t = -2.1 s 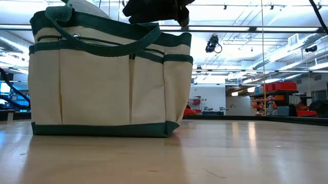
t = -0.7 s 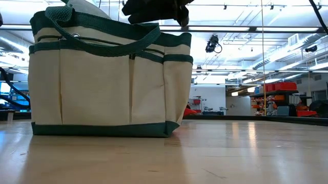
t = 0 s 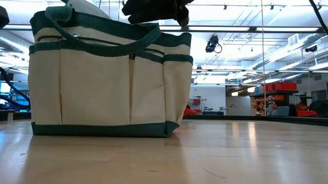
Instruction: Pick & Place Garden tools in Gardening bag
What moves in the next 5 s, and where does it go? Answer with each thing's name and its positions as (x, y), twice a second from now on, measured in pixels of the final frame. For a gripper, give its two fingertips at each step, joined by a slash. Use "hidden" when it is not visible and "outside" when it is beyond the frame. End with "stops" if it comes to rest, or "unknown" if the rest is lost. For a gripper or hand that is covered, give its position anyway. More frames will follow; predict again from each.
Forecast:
robot's left gripper: outside outside outside outside outside outside outside outside outside (83, 1)/(79, 0) (78, 23)/(72, 21)
robot's right gripper: (124, 13)/(130, 21) (124, 13)/(130, 20) (124, 12)/(130, 20) (124, 12)/(130, 20) (124, 12)/(130, 20) (124, 12)/(130, 20) (125, 8)/(131, 16) outside/(137, 7) (135, 3)/(140, 11) (138, 7)/(142, 15) (138, 7)/(142, 15)

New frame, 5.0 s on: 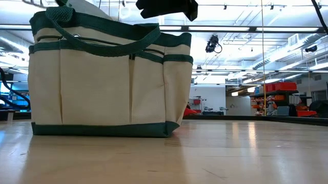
metal hand rake: (59, 3) (68, 11) (73, 18) (80, 25) (82, 27) hidden hidden hidden hidden hidden hidden
robot's left gripper: (78, 23)/(72, 21) (82, 38)/(77, 37) (89, 42)/(85, 40) (100, 43)/(97, 40) (104, 42)/(101, 39) (105, 41)/(101, 34) (113, 24)/(110, 18) outside (119, 7)/(118, 5) (121, 17)/(121, 16) (117, 23)/(116, 22)
robot's right gripper: (138, 7)/(142, 15) (145, 17)/(149, 24) (146, 18)/(150, 25) (146, 18)/(150, 25) (146, 19)/(150, 25) (146, 19)/(150, 25) (147, 21)/(151, 27) (155, 31)/(159, 35) (161, 27)/(165, 31) (168, 47)/(171, 49) (174, 64)/(176, 65)

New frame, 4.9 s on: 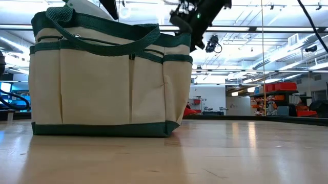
robot's right gripper: (172, 60)/(175, 61) (178, 82)/(182, 83) (177, 95)/(182, 97) (178, 97)/(183, 99) (176, 98)/(184, 102) (169, 106)/(182, 110) (167, 107)/(179, 112) (166, 116)/(179, 120) (170, 118)/(176, 120) (171, 118)/(172, 118) (169, 98)/(169, 99)

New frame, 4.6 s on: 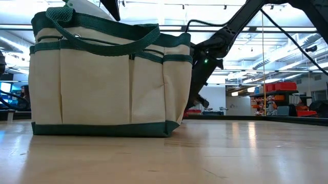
red gardening gloves: (174, 110) hidden hidden (160, 37) (157, 21) (155, 17) (154, 18) (152, 19) (151, 20) (150, 18) (149, 15)
robot's right gripper: (171, 115)/(172, 116) (169, 94)/(169, 94) (167, 64)/(167, 64) (159, 40)/(159, 40) (155, 20)/(155, 20) (154, 17)/(154, 17) (147, 22)/(147, 22) (147, 23)/(147, 23) (149, 31)/(149, 31) (147, 24)/(147, 24) (149, 15)/(149, 15)

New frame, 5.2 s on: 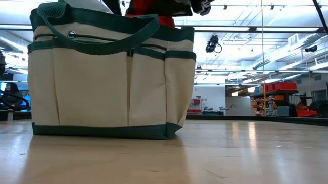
beige and green gardening bag: (110, 75) (112, 71) (112, 68) (113, 66) (107, 61) (104, 60) stops
red gardening gloves: (149, 14) (138, 9) hidden hidden hidden hidden hidden hidden hidden hidden hidden
robot's left gripper: (122, 22)/(121, 22) (122, 22)/(121, 22) (122, 22)/(121, 22) (122, 22)/(121, 22) (122, 22)/(121, 22) (122, 22)/(121, 22) (122, 22)/(121, 22) (122, 22)/(121, 22) (122, 22)/(121, 22) (123, 22)/(122, 21) (129, 21)/(129, 20)
robot's right gripper: (147, 14)/(148, 14) outside outside outside outside outside outside outside outside (140, 4)/(151, 11) (149, 29)/(158, 31)

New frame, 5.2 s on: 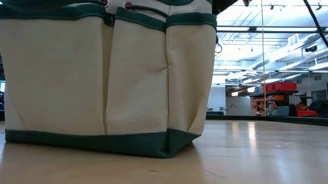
robot's left gripper: (128, 24)/(128, 23) (104, 48)/(103, 47) (97, 49)/(96, 47) (97, 70)/(96, 68) (91, 85)/(90, 84) (91, 76)/(90, 75) (86, 32)/(83, 29) stops
robot's right gripper: (156, 42)/(163, 42) (182, 60)/(187, 63) (213, 59)/(215, 64) (225, 71)/(227, 76) (226, 72)/(227, 77) (230, 55)/(231, 61) (254, 9)/(251, 21) outside outside/(273, 0) (263, 43)/(254, 52) (261, 47)/(253, 52)

